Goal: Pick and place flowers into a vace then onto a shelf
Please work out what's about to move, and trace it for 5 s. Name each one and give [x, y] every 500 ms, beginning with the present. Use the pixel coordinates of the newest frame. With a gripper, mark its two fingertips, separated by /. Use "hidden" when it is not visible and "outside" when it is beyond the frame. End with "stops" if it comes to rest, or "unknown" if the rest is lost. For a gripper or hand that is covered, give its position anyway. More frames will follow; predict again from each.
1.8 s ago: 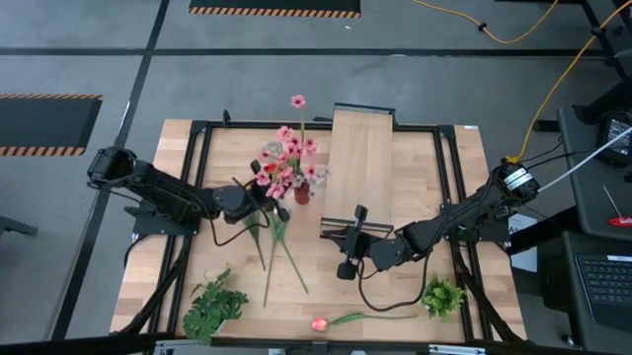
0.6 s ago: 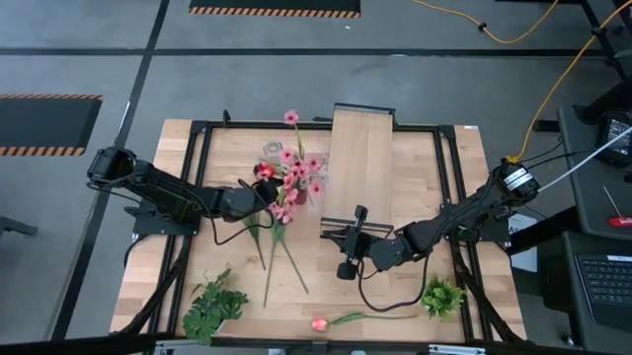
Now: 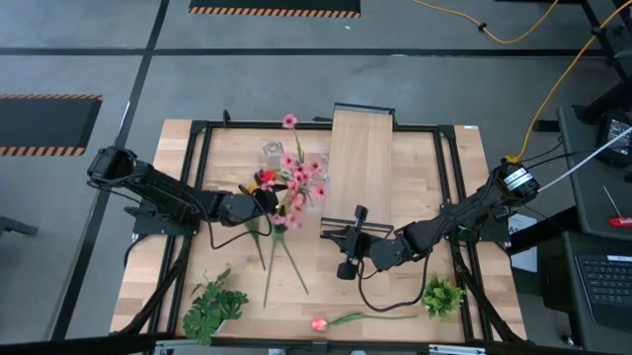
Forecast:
robot's left gripper: [295, 186]/[300, 197] [292, 186]/[297, 197] [294, 199]/[297, 210] [289, 228]/[289, 240] [279, 257]/[277, 266] [260, 255]/[260, 255] [259, 249]/[259, 249] [256, 255]/[256, 255] [239, 234]/[239, 234] [241, 225]/[245, 229] [240, 228]/[251, 233]
robot's right gripper: [324, 233]/[324, 232] [324, 233]/[324, 232] [324, 233]/[324, 232] [324, 233]/[324, 233] [324, 256]/[324, 255] [326, 262]/[326, 261] [330, 267]/[330, 266] stops

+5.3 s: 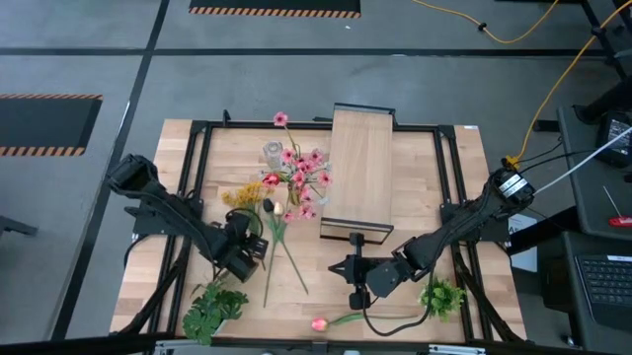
yellow flower bunch: [248, 215] [247, 214] [249, 213] [253, 205] [242, 192] [237, 174] [233, 160] [226, 147] [239, 165] [232, 155] [224, 145]
robot's left gripper: [243, 231]/[254, 236] [247, 230]/[258, 233] [248, 228]/[255, 230] [243, 225]/[244, 225] [239, 210]/[239, 210] [233, 193]/[234, 193] [230, 176]/[231, 176] [224, 168]/[224, 168] [227, 182]/[228, 183] [218, 167]/[219, 168] [215, 165]/[215, 166]
robot's right gripper: [330, 270]/[330, 269] [332, 275]/[332, 275] [332, 275]/[332, 275] [332, 275]/[332, 275] [332, 276]/[332, 275] [332, 276]/[332, 275] [330, 275]/[330, 275] [324, 267]/[324, 267] [320, 262]/[319, 261] [317, 253]/[317, 252] [316, 250]/[316, 249]

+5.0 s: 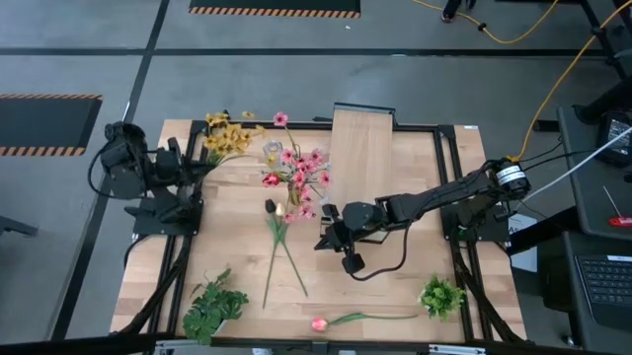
yellow flower bunch: [224, 145] [216, 159] [212, 172] [221, 183] [231, 181] [228, 171] [241, 136] [246, 113] [248, 109] [262, 106] [275, 106]
robot's left gripper: [215, 165]/[215, 166] [213, 172]/[213, 173] [215, 184]/[215, 185] [226, 193]/[226, 194] [239, 191]/[239, 192] [242, 176]/[242, 177] [243, 146]/[243, 147] [257, 127]/[257, 128] [257, 127]/[257, 127] [265, 126]/[265, 126] [279, 124]/[279, 125]

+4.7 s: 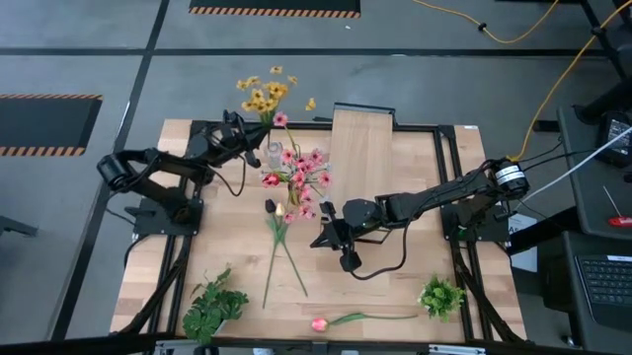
yellow flower bunch: [269, 106] [279, 106] [281, 106] [286, 109] [289, 112] [290, 116] [291, 118] [291, 120] stops
robot's left gripper: [271, 125]/[271, 125] [280, 125]/[280, 126] [280, 125]/[280, 126] [282, 130]/[282, 130] [282, 131]/[283, 131] [281, 133]/[282, 134] [283, 137]/[283, 138] [283, 137]/[283, 139] [280, 142]/[280, 143] stops

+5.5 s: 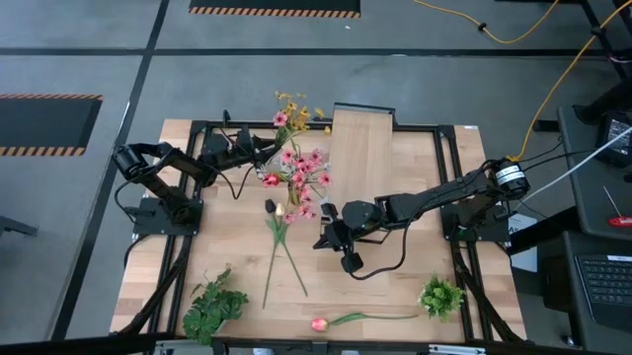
yellow flower bunch: [291, 123] [291, 121] [290, 120] [290, 119] [291, 118] [294, 120] [288, 122] [277, 123] [279, 125] stops
robot's left gripper: [279, 141]/[281, 147] [277, 139]/[280, 144] [277, 140]/[280, 146] [273, 134]/[276, 140] [279, 132]/[283, 137] [281, 135]/[281, 135] [278, 135]/[278, 135] [269, 138]/[269, 139] [271, 139]/[271, 140] [271, 140]/[272, 142] [270, 139]/[274, 145]

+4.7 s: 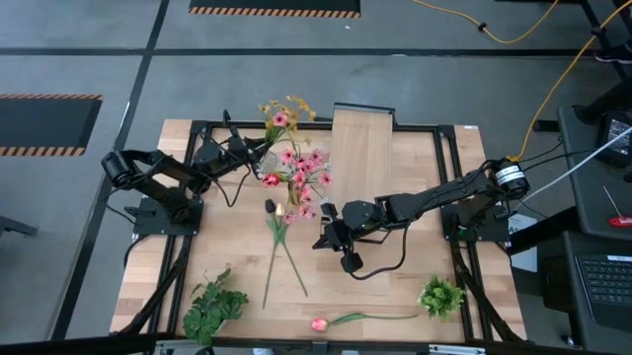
yellow flower bunch: [281, 125] [283, 127] [278, 134] [278, 134] [272, 133] stops
robot's left gripper: [271, 139]/[273, 142] [270, 139]/[274, 146] [266, 142]/[272, 152] [265, 141]/[271, 151] [263, 142]/[268, 152] [257, 145]/[263, 155] [258, 154]/[262, 165] [263, 193]/[263, 193] [266, 224]/[266, 224] [276, 252]/[276, 252] [283, 264]/[283, 264]
robot's right gripper: [314, 249]/[314, 248] [315, 249]/[314, 248] [315, 249]/[315, 248] [315, 249]/[315, 248] [315, 249]/[315, 248] [315, 249]/[315, 248] [314, 249]/[314, 248] [314, 255]/[314, 255] [329, 283]/[329, 283] [340, 306]/[340, 306] [350, 311]/[350, 311]

